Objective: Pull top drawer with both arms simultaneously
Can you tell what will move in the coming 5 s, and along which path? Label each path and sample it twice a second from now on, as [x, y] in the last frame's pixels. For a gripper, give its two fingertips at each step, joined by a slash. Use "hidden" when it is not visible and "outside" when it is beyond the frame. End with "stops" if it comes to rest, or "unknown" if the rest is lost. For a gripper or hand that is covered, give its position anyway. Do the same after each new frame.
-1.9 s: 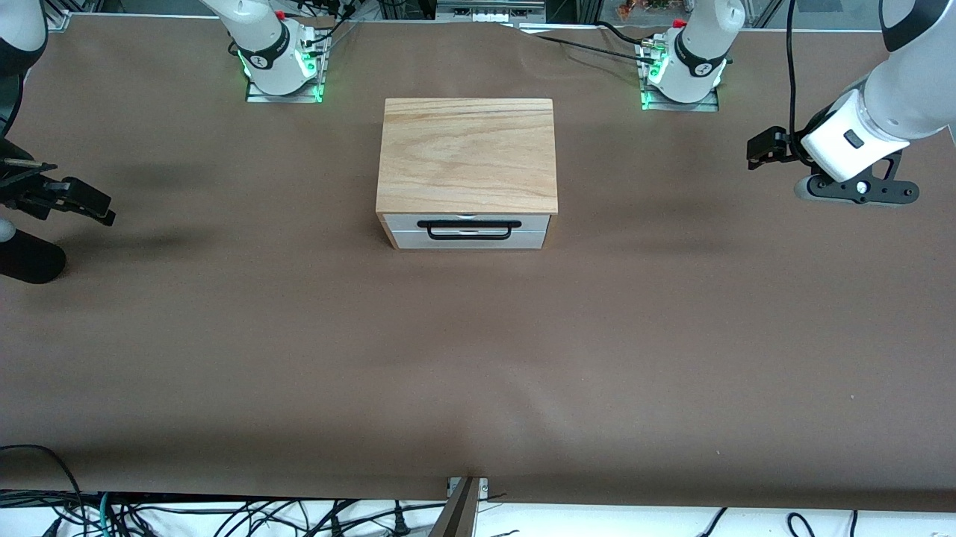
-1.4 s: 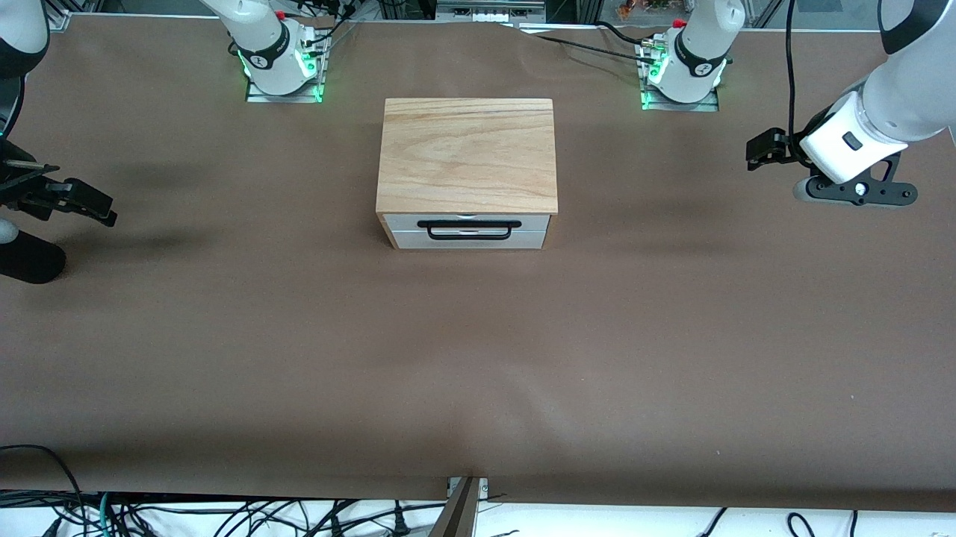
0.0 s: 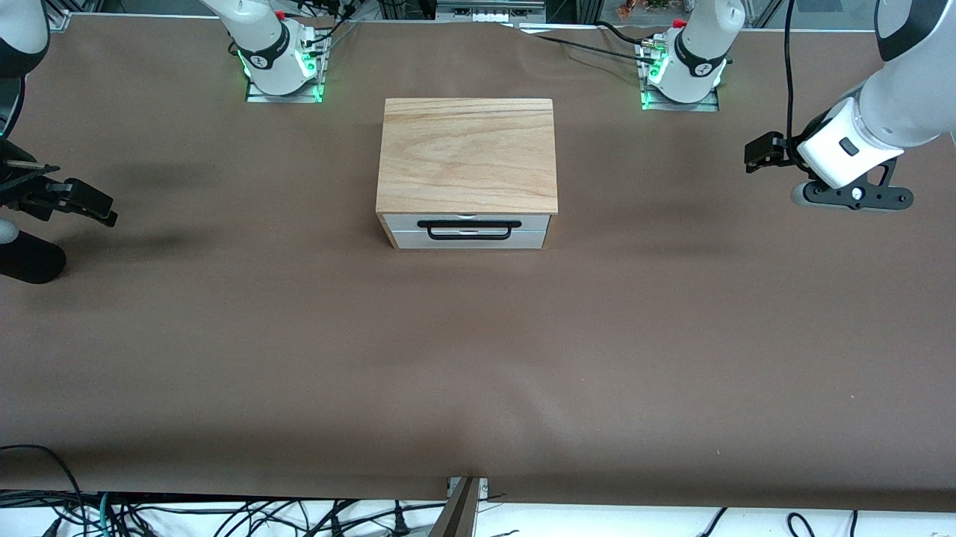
robot's left gripper: [750, 166]/[807, 171] [749, 167]/[806, 172] [750, 173]/[807, 178] [750, 184]/[807, 189] [734, 227]/[784, 236] [692, 258]/[735, 264] [626, 243]/[658, 250] [563, 243]/[579, 252] [521, 234]/[529, 252] [501, 224]/[505, 247] [500, 222]/[499, 247]
robot's right gripper: [51, 215]/[110, 221] [51, 215]/[110, 221] [51, 215]/[110, 221] [51, 215]/[110, 221] [59, 219]/[117, 224] [161, 243]/[204, 242] [258, 261]/[278, 250] [315, 268]/[318, 250] [373, 255]/[370, 234] [405, 253]/[401, 228] [429, 249]/[424, 224]

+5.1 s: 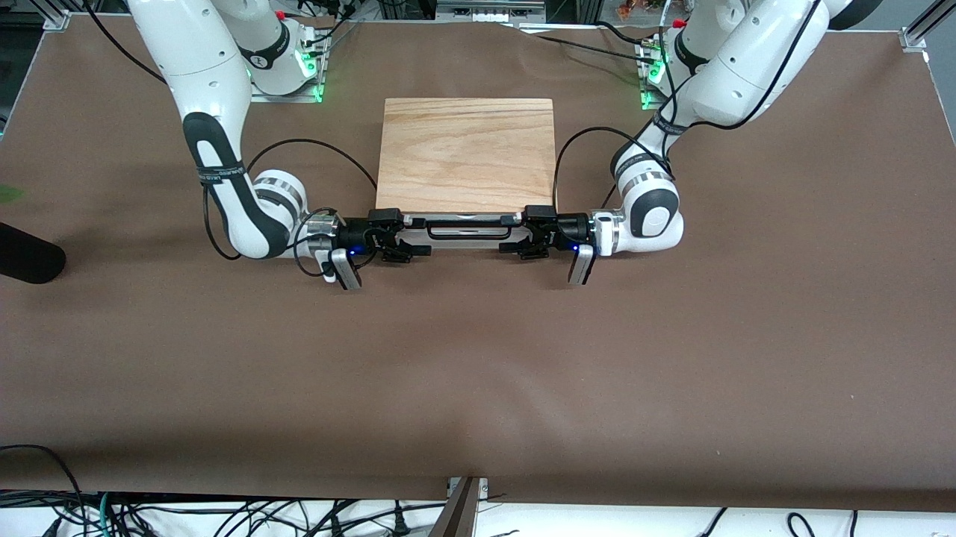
robot's right gripper: [432, 249]/[427, 223] [439, 248]/[434, 223] [440, 247]/[437, 228] [441, 245]/[438, 229] [443, 246]/[442, 232] [444, 249]/[444, 234] [469, 244]/[472, 228] [466, 245]/[467, 229] [463, 246]/[463, 230] [459, 248]/[459, 234] [461, 245]/[461, 238]

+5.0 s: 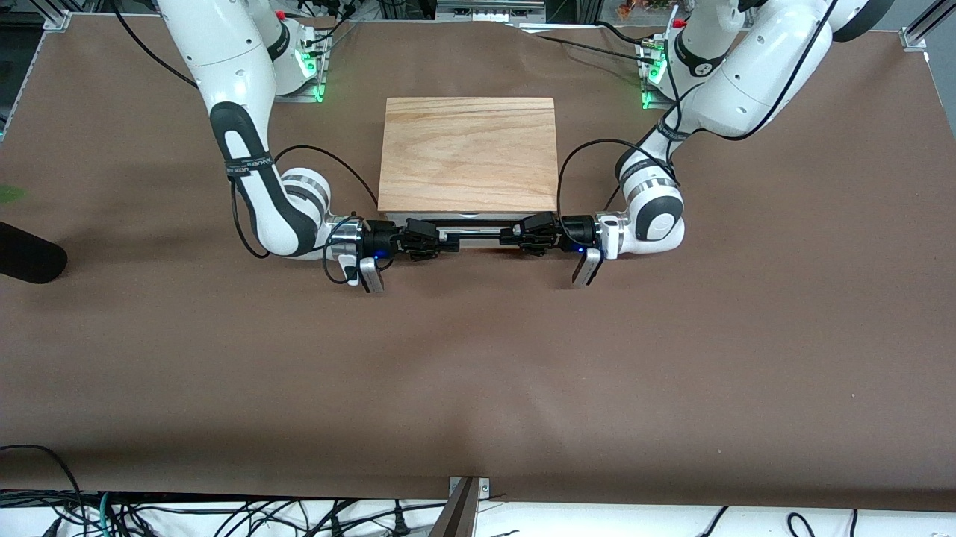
wooden drawer with white front and black handle: [468, 173] [468, 173] [468, 173] [468, 173] [468, 173] [468, 174] [468, 179] [468, 189] [468, 200] [468, 210] [466, 223]
robot's left gripper: [500, 234]/[499, 239] [500, 234]/[499, 239] [500, 234]/[499, 239] [500, 234]/[499, 239] [500, 234]/[499, 239] [500, 235]/[500, 240] [500, 242]/[499, 246] [500, 252]/[499, 255] [499, 266]/[498, 268] [498, 280]/[497, 282] [497, 296]/[497, 298]
robot's right gripper: [461, 245]/[461, 238] [459, 246]/[459, 241] [457, 247]/[457, 242] [460, 240]/[460, 235] [460, 240]/[459, 236] [460, 241]/[460, 237] [459, 248]/[459, 244] [458, 258]/[458, 254] [457, 270]/[457, 267] [455, 284]/[456, 281] [454, 300]/[455, 297]

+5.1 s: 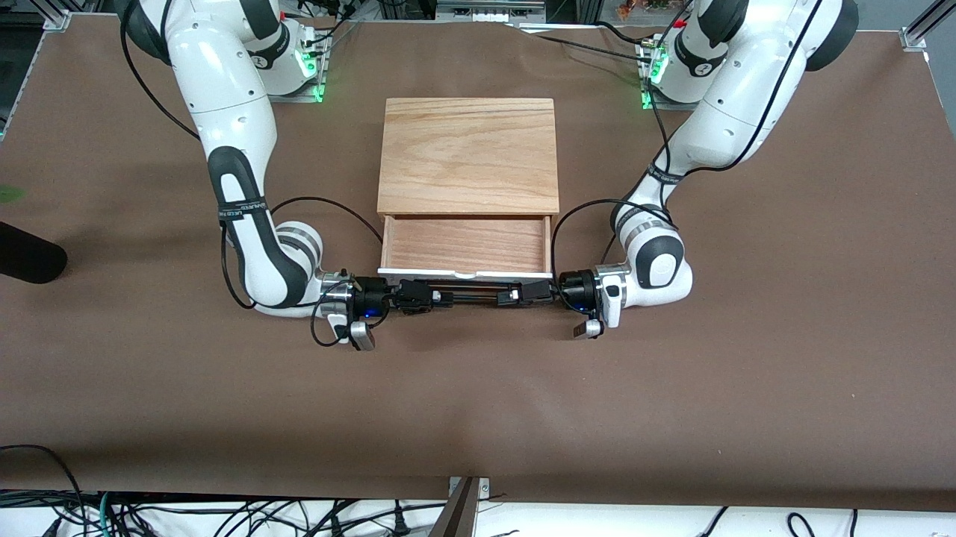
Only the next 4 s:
robot's left gripper: [497, 298]/[497, 299] [501, 306]/[501, 308] [518, 314]/[520, 315] [550, 321]/[558, 320] [582, 292]/[602, 295] [650, 224]/[685, 237] [725, 175]/[775, 192] [779, 171]/[844, 182] [768, 174]/[828, 182]
robot's right gripper: [454, 301]/[454, 298] [453, 303]/[453, 301] [423, 331]/[422, 322] [407, 337]/[415, 323] [322, 347]/[344, 336] [237, 349]/[273, 339] [131, 318]/[181, 312] [11, 246]/[75, 246] outside/[53, 187]

